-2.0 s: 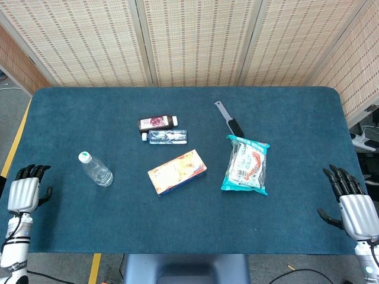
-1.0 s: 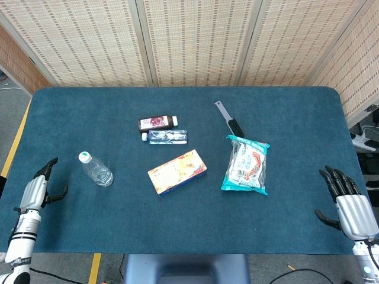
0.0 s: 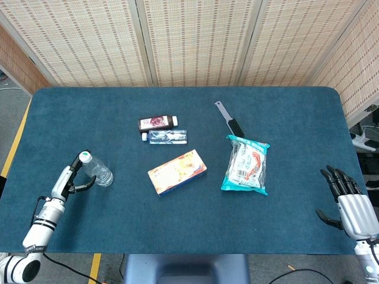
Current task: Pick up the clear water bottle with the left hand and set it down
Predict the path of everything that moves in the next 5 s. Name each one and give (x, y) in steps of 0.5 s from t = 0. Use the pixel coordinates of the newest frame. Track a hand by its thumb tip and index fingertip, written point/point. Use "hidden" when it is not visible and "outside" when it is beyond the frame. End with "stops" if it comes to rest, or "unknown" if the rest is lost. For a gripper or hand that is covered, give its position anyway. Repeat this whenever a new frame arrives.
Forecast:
clear water bottle with white and green cap: (97, 170) (99, 169) (98, 167) (88, 165) (80, 156) (80, 150) (72, 152) (81, 152) (79, 151) (70, 141) (80, 150)
left robot hand: (95, 176)/(89, 150) (101, 179)/(96, 153) (103, 174)/(95, 152) (94, 167)/(89, 150) (88, 159)/(77, 141) (84, 151)/(79, 135) (80, 154)/(68, 136) (88, 154)/(82, 137) (85, 153)/(80, 137) (79, 144)/(64, 127) (88, 153)/(73, 136)

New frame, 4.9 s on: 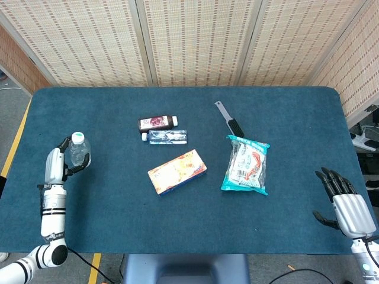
clear water bottle with white and green cap: (80, 150) (78, 148) (86, 156) (87, 159) (87, 161) (86, 164) (89, 164) (90, 163) (87, 159) (85, 157) (84, 157)
left robot hand: (88, 154)/(74, 137) (86, 151)/(70, 134) (93, 157)/(79, 141) (93, 161)/(77, 138) (92, 165)/(77, 141) (89, 170)/(76, 144) (91, 171)/(81, 144) (92, 170)/(82, 142) (89, 166)/(77, 139) (87, 166)/(71, 141) (79, 171)/(66, 144)

